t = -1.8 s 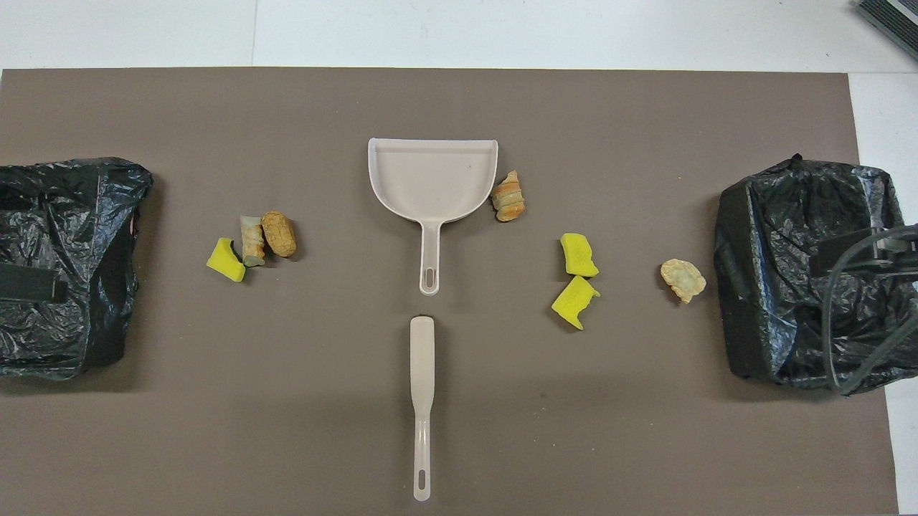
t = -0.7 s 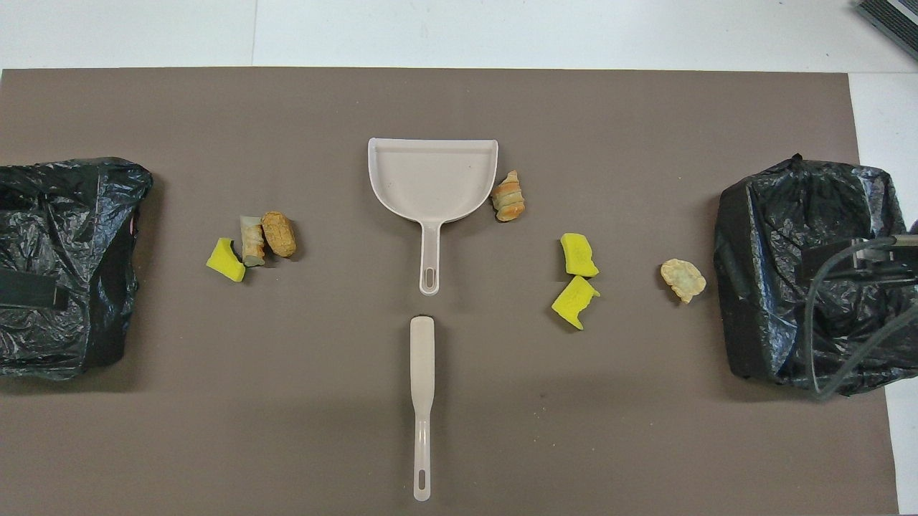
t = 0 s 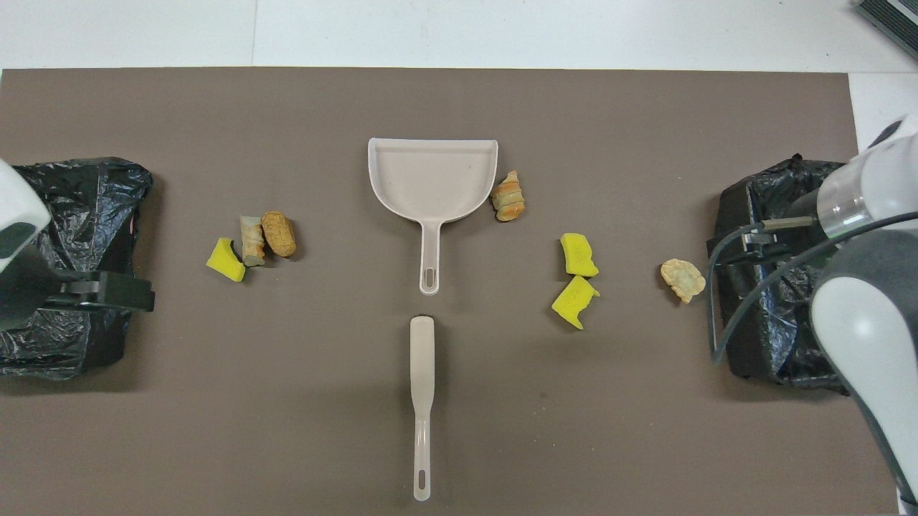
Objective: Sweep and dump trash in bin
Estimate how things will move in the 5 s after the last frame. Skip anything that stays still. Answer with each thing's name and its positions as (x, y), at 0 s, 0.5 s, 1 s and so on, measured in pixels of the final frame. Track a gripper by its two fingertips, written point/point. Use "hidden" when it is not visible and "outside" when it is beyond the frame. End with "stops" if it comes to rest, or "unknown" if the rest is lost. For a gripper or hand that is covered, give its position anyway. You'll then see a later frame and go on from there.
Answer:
beige dustpan: (432, 193) (432, 193) (432, 193) (432, 193) (432, 193) (432, 193) (432, 193) (432, 189) (435, 190) (438, 207) (449, 240)
beige hand brush: (422, 404) (422, 404) (422, 404) (422, 404) (421, 404) (408, 404) (389, 403) (334, 396) (211, 341) (147, 298) (165, 294)
robot's left gripper: (162, 301)/(79, 301) (321, 339)/(251, 337) (403, 391)/(341, 385) (437, 428)/(383, 421) (436, 437)/(400, 431) (411, 434)/(396, 431) (374, 443)/(358, 440) (319, 422)/(303, 421) (219, 368)/(201, 371) (155, 317)/(138, 322) (183, 319)/(167, 323)
robot's right gripper: (780, 254)/(709, 258) (694, 231)/(632, 235) (644, 228)/(585, 231) (580, 249)/(523, 245) (509, 255)/(454, 252) (462, 254)/(412, 253) (438, 259)/(416, 260) (445, 255)/(427, 255) (477, 247)/(459, 255) (506, 268)/(494, 282) (536, 263)/(530, 280)

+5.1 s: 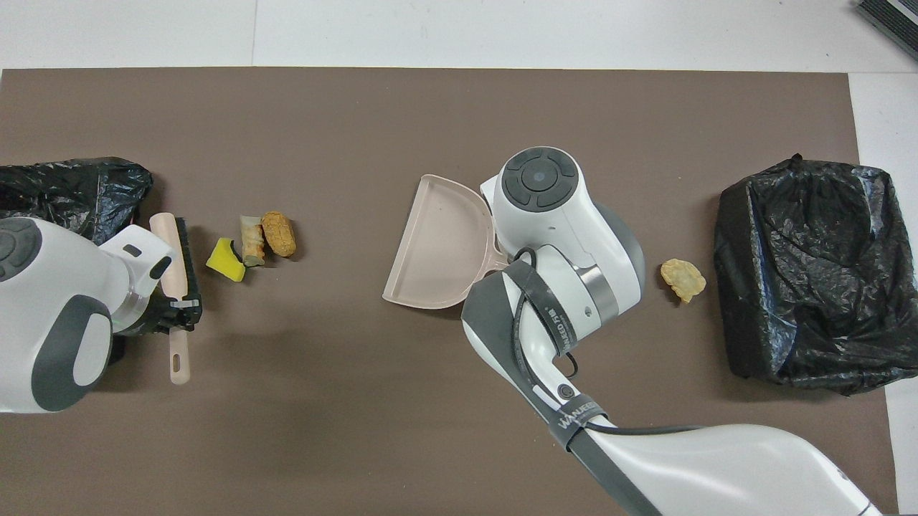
beige dustpan: (452, 249) (439, 258) (442, 264) (448, 276) (450, 280) (450, 280) (450, 280) (450, 280) (452, 282) (461, 271) (472, 256)
beige hand brush: (174, 295) (226, 287) (261, 288) (329, 298) (313, 265) (292, 220) (317, 231) (375, 299) (389, 307) (356, 292) (320, 290)
yellow and green sponge piece: (225, 259) (255, 255) (292, 253) (368, 260) (383, 266) (379, 268) (379, 269) (412, 290) (430, 295) (434, 285) (444, 274)
pale oblong bread piece: (252, 241) (268, 235) (303, 231) (370, 232) (384, 230) (380, 229) (388, 234) (440, 284) (450, 295) (458, 284) (467, 270)
golden brown nugget: (278, 234) (291, 228) (317, 218) (356, 203) (369, 198) (369, 198) (378, 202) (422, 248) (433, 255) (438, 239) (445, 224)
robot's left gripper: (188, 323)/(172, 327) (242, 315)/(227, 316) (303, 316)/(288, 315) (356, 339)/(341, 336) (290, 280)/(274, 276) (291, 239)/(278, 233) (343, 290)/(329, 285) (386, 339)/(372, 335) (379, 327)/(363, 326) (357, 321)/(341, 322) (321, 326)/(304, 327)
robot's right gripper: (531, 262)/(526, 279) (521, 268)/(517, 286) (525, 281)/(522, 299) (537, 282)/(535, 300) (538, 283)/(535, 301) (538, 283)/(535, 301) (538, 284)/(536, 301) (539, 285)/(537, 302) (541, 284)/(539, 301) (553, 269)/(551, 288) (571, 244)/(570, 264)

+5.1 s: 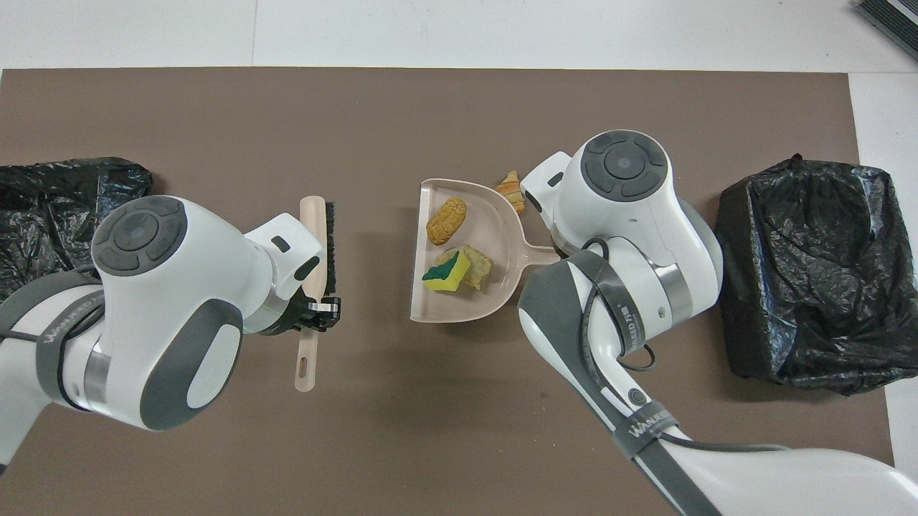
beige dustpan: (475, 252) (570, 222) (599, 214) (825, 232) (869, 243) (873, 245) (894, 270) (907, 282) (912, 291) (905, 282) (829, 231)
beige hand brush: (311, 290) (374, 356) (384, 370) (416, 385) stops
yellow and green sponge piece: (446, 271) (540, 248) (568, 240) (785, 259) (833, 269) (838, 271) (832, 292) (823, 298) (810, 322) stops
pale oblong bread piece: (469, 267) (564, 237) (593, 228) (811, 250) (860, 262) (865, 264) (874, 290) (859, 309) (829, 345) (822, 354) (822, 354)
golden brown nugget: (446, 221) (533, 190) (562, 179) (781, 197) (829, 209) (833, 211) (855, 235) (868, 248) (799, 244) (780, 245) hidden
robot's left gripper: (327, 336)/(310, 338) (388, 389)/(372, 390) (419, 411)/(404, 412) (428, 412)/(412, 414) (431, 409)/(413, 410) (437, 382)/(382, 390) (424, 358)/(369, 368) (329, 309)/(269, 319) (220, 293)/(157, 300) (142, 275)/(73, 280) (98, 268)/(17, 272)
robot's right gripper: (582, 235)/(581, 255) (685, 207)/(686, 229) (819, 211)/(817, 234) outside outside outside outside outside outside outside (864, 268)/(844, 283)

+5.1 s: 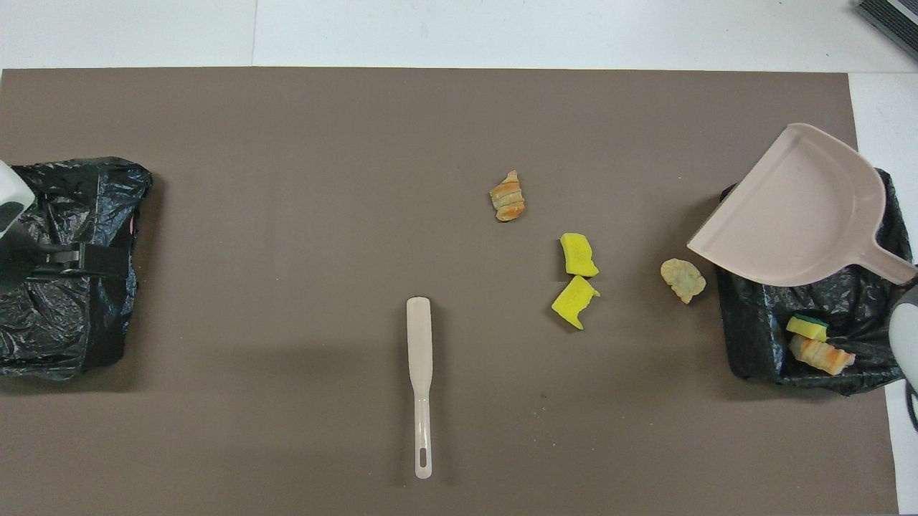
beige dustpan: (810, 218) (636, 175) (544, 183) (457, 181) (424, 177) stops
beige hand brush: (420, 386) (420, 386) (420, 386) (420, 386) (420, 386) (420, 386) (420, 386) hidden (420, 386) (431, 386) (460, 384)
robot's left gripper: (92, 273)/(9, 277) (78, 277)/outside stops
robot's right gripper: (827, 268)/(806, 281) (649, 256)/(628, 260) (520, 257)/(500, 257) (446, 247)/(427, 247) (429, 247)/(411, 246) (432, 245)/(402, 243) (447, 277)/(391, 276) (440, 376)/(384, 374) (447, 428)/(408, 423) (433, 432)/(417, 431) (476, 429)/(459, 426)

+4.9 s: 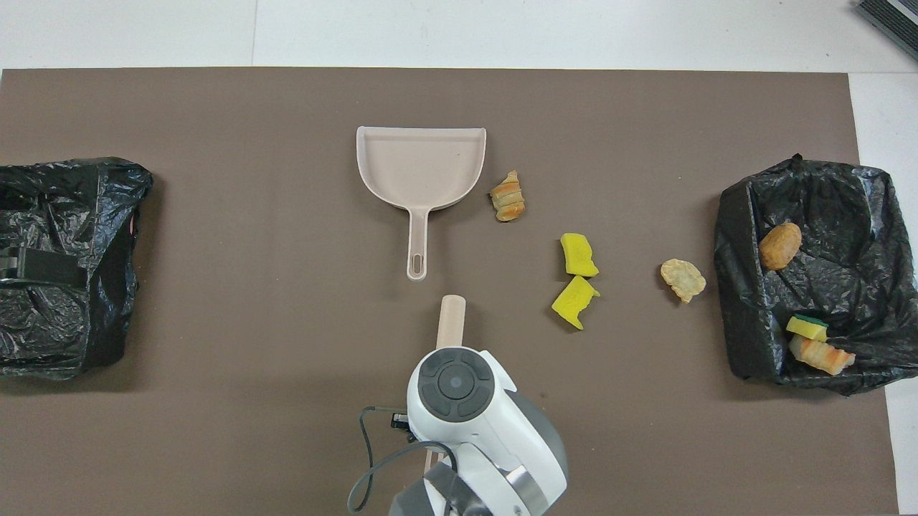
beige dustpan: (420, 181) (420, 181) (420, 181) (420, 181) (420, 181) (420, 181) (420, 181) (414, 177) (390, 165) (377, 171) (343, 212)
beige hand brush: (443, 387) (531, 370) (643, 333) (707, 317) (694, 322) (631, 321) (600, 315) (616, 285) (570, 232) (559, 228) (517, 232)
yellow sponge piece: (578, 255) (578, 255) (578, 255) (578, 255) (578, 255) (569, 253) (541, 245) (541, 245) (541, 245) (541, 245) hidden
yellow sponge piece: (574, 301) (574, 301) (574, 301) (574, 301) (574, 301) (567, 303) (546, 310) stops
pale rounded pastry piece: (683, 280) (683, 280) hidden (683, 280) (668, 279) (601, 278) (559, 280) (561, 280) (561, 280) (561, 280) hidden
robot's left gripper: (75, 277)/outside (107, 267)/(21, 267) (254, 224)/(182, 217) (380, 208)/(320, 204) (412, 216)/(356, 217) (443, 242)/(391, 240) (440, 248)/(405, 246) (420, 248)/(402, 246) (334, 235)/(317, 226) (260, 241)/(249, 225) (262, 284)/(256, 266)
robot's right gripper: (462, 431)/(445, 428) (559, 407)/(542, 403) (684, 362)/(666, 360) (735, 359)/(718, 359) (684, 363)/(667, 365) (615, 364)/(600, 365) (648, 347)/(632, 349) (642, 308)/(626, 312) (581, 263)/(566, 268) (545, 254)/(531, 258) (517, 311)/(501, 314)

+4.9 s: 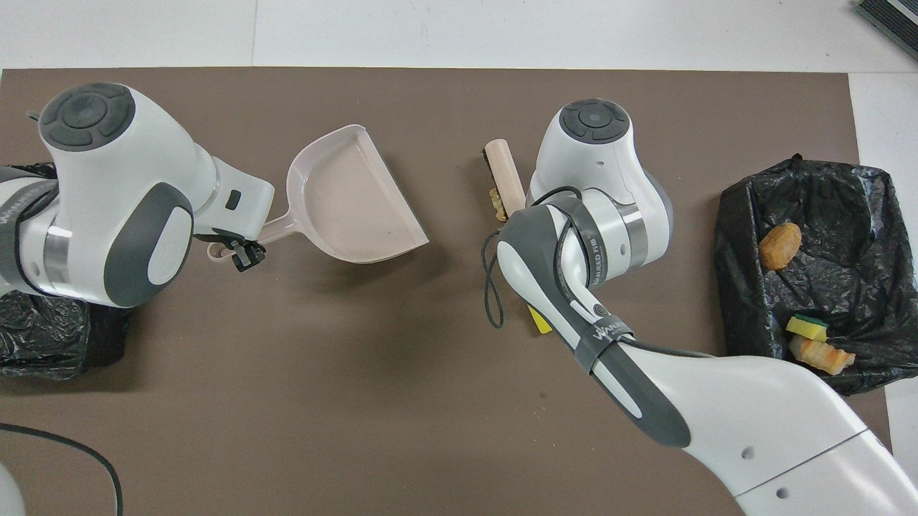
beige dustpan: (340, 202) (357, 255) (365, 258) (373, 261) (368, 260) (382, 273) (384, 274) (383, 272) (378, 263) (361, 237) (328, 204)
beige hand brush: (524, 221) (491, 283) (543, 306) (595, 329) (591, 329) (546, 322) (498, 320) (429, 344) (456, 339) (491, 359) (468, 398)
striped croissant piece: (503, 201) hidden hidden (483, 257) (483, 257) (474, 258) (450, 262) (388, 266) (380, 259) (359, 233) (326, 201)
yellow sponge piece: hidden hidden hidden (541, 245) (539, 244) (515, 238) (474, 230) (419, 245) (416, 235) (387, 199) (349, 159)
yellow sponge piece: (546, 310) hidden hidden (546, 310) (543, 309) (506, 307) (462, 312) (386, 306) (381, 296) (372, 267) (344, 232)
pale rounded pastry piece: hidden hidden hidden (572, 277) (568, 274) (526, 269) (478, 267) (409, 285) (410, 268) (390, 230) (359, 192)
robot's left gripper: (259, 274)/(252, 257) (285, 300)/(279, 281) (292, 304)/(287, 286) (289, 296)/(284, 278) (289, 298)/(284, 280) (301, 307)/(297, 289) (304, 308)/(299, 290) (305, 308)/(299, 291) (307, 310)/(298, 294) (306, 300)/(293, 288) (221, 266)/(204, 256)
robot's right gripper: (524, 295)/(509, 298) (533, 373)/(516, 376) (594, 361)/(576, 360) (605, 376)/(589, 374) (589, 372)/(574, 370) (541, 356)/(526, 356) (484, 375)/(469, 375) (433, 396)/(417, 396) (474, 391)/(458, 391) (512, 418)/(495, 421) (469, 474)/(452, 476)

